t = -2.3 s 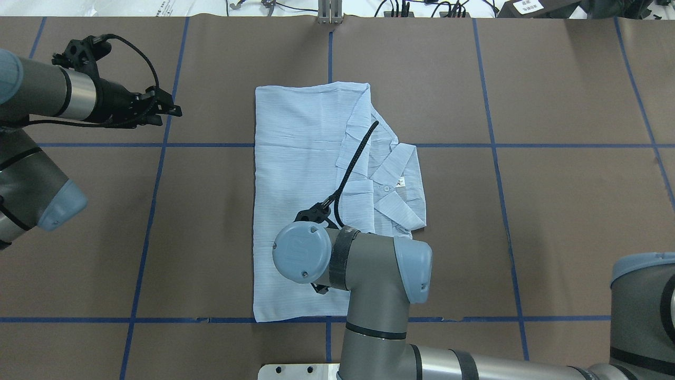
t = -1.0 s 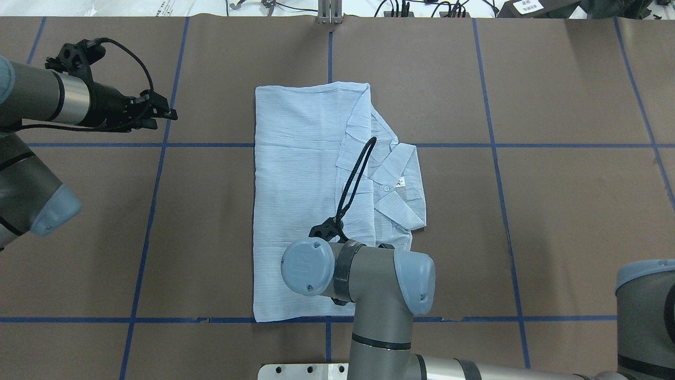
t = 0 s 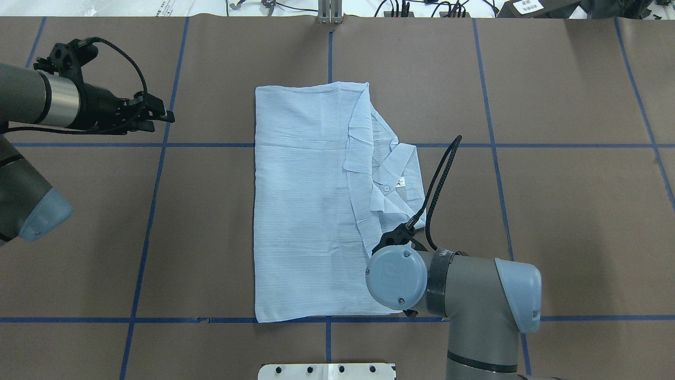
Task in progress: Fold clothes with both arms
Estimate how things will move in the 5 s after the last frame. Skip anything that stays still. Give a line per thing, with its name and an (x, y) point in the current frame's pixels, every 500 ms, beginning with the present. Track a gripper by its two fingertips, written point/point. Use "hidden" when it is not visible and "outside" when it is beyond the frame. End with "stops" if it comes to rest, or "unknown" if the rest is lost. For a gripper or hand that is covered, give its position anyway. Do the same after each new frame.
robot's left gripper: (154, 127)/(173, 118) (143, 133)/(162, 125) (128, 141)/(146, 132) stops
robot's right gripper: (428, 300)/(460, 272) (402, 277)/(435, 251) (371, 258)/(403, 234) (373, 246)/(404, 223) (381, 239)/(413, 217) (367, 241)/(401, 219) (365, 252)/(398, 229) (375, 251)/(407, 229) (408, 234)/(439, 209) (441, 236)/(472, 208) (409, 244)/(450, 231)

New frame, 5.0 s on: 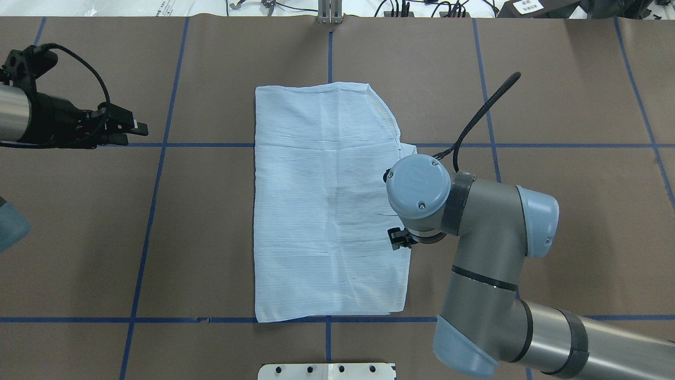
robot's left gripper: (128, 140)/(146, 131) (127, 140)/(146, 131) (127, 139)/(146, 130) (128, 137)/(146, 128) (127, 135)/(145, 126) (125, 135)/(144, 125) (147, 154)/(165, 138) (202, 223)/(220, 205) (233, 298)/(251, 279) (248, 325)/(265, 305) (253, 327)/(269, 309)
robot's right gripper: (412, 243)/(453, 228) (371, 266)/(411, 284) (373, 272)/(397, 303) (378, 283)/(400, 316) (382, 290)/(402, 319) (390, 304)/(391, 306) (387, 301)/(387, 301) stops

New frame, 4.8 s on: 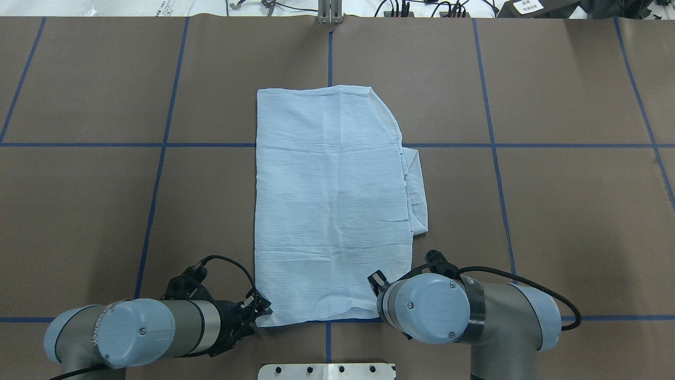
light blue shirt: (334, 205) (334, 201) (334, 196) (333, 170) (332, 154) (332, 144) (332, 137) stops
robot's left gripper: (252, 328)/(269, 308) (260, 320)/(265, 314) (270, 299)/(271, 299) (261, 202)/(261, 202) (258, 126)/(258, 125) (259, 85)/(259, 85) (256, 77)/(256, 76) (235, 75)/(250, 62) (211, 77)/(228, 67) (160, 91)/(179, 91) (56, 69)/(75, 75)
robot's right gripper: (385, 303)/(385, 303) (385, 302)/(386, 303) (383, 289)/(384, 290) (389, 219)/(389, 220) (383, 148)/(384, 149) (368, 98)/(368, 99) (369, 89)/(369, 90) (365, 68)/(380, 83) (388, 62)/(416, 83) (455, 77)/(489, 89) (519, 81)/(555, 85)

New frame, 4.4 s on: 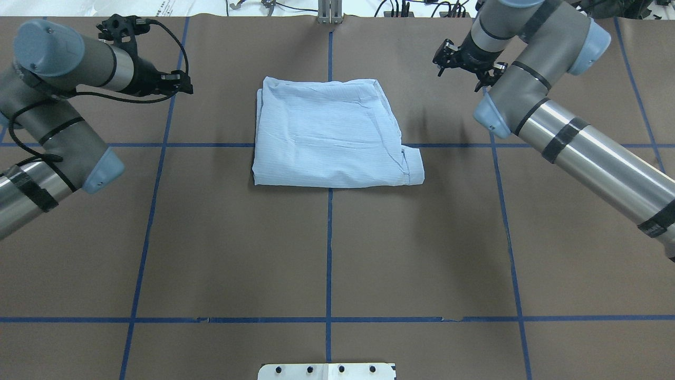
robot's left gripper: (171, 91)/(190, 90) (82, 73)/(101, 78) outside/(1, 68) outside outside outside outside outside outside stops
robot's right gripper: (442, 75)/(475, 88) (503, 82)/(540, 87) (595, 86)/(633, 86) outside outside outside outside outside stops

